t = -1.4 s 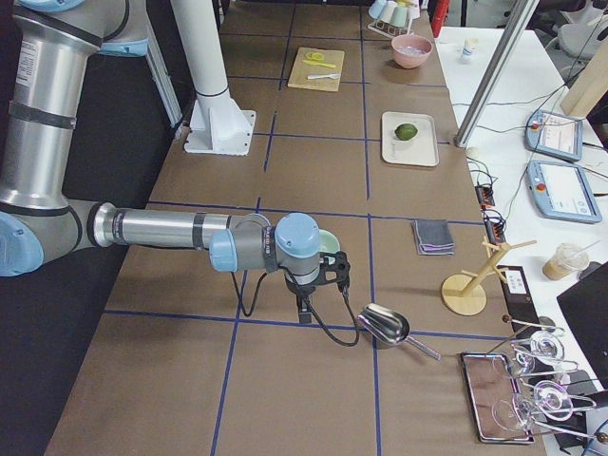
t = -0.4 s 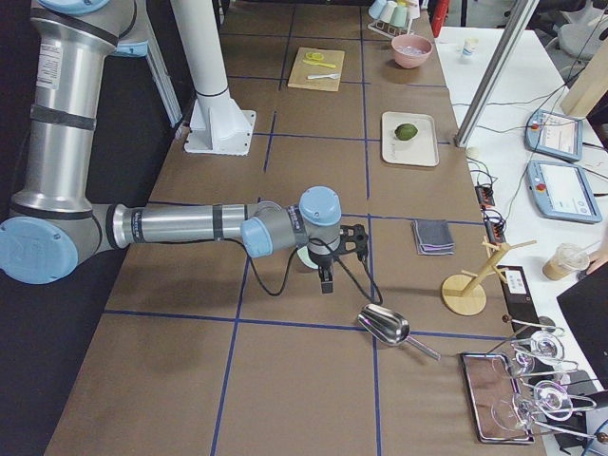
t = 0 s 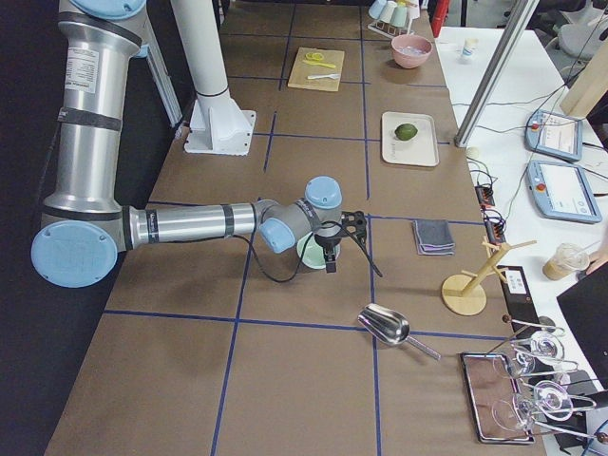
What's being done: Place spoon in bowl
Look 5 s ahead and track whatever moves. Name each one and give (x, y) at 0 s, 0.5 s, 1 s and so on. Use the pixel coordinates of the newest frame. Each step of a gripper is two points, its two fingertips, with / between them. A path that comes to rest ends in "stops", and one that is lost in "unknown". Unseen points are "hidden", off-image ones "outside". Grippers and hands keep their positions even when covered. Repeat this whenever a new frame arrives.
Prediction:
light green bowl: (318, 249) (321, 239) (323, 230) (328, 215) (340, 181) (332, 148) (326, 127) stops
robot's left gripper: outside/(329, 6) outside/(329, 6) outside/(328, 6) outside/(328, 6) outside/(328, 6) outside/(328, 6) outside/(328, 6) outside/(329, 6) outside/(340, 5) (349, 1)/(345, 7) (348, 16)/(346, 22)
robot's right gripper: (329, 243)/(331, 269) (320, 254)/(323, 278) (318, 264)/(319, 269) (327, 229)/(327, 230) (339, 169)/(338, 170) (325, 139)/(325, 140) (317, 138)/(317, 139) (321, 131)/(317, 140) (342, 127)/(338, 145) (353, 174)/(358, 195) (325, 249)/(337, 277)

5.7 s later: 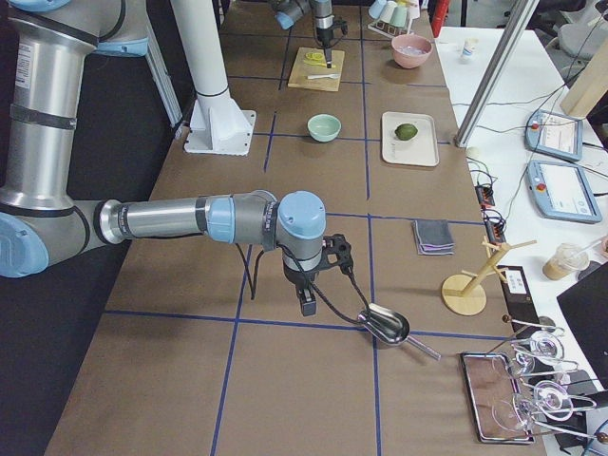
white spoon: (324, 76) (324, 76) (324, 76) (324, 77) (323, 76) (324, 79) (327, 86) (330, 93) (323, 111) (319, 120) (316, 123)
robot's left gripper: (330, 59)/(331, 67) (323, 69)/(325, 78) (322, 73)/(324, 80) (322, 75)/(323, 80) (322, 77)/(323, 79) (322, 76)/(322, 78) (323, 76)/(323, 78) (327, 93)/(327, 95) (321, 110)/(319, 112) (318, 119)/(316, 121) (322, 112)/(312, 123)

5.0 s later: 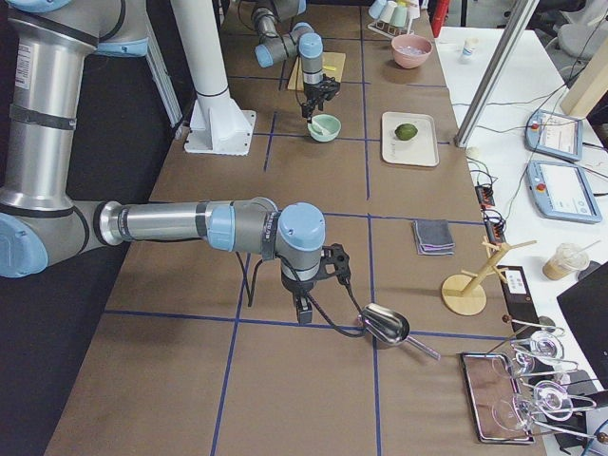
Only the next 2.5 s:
robot's left gripper: (322, 111)/(312, 123) (326, 87)/(317, 99) (337, 47)/(333, 58) (350, 9)/(345, 18) outside outside

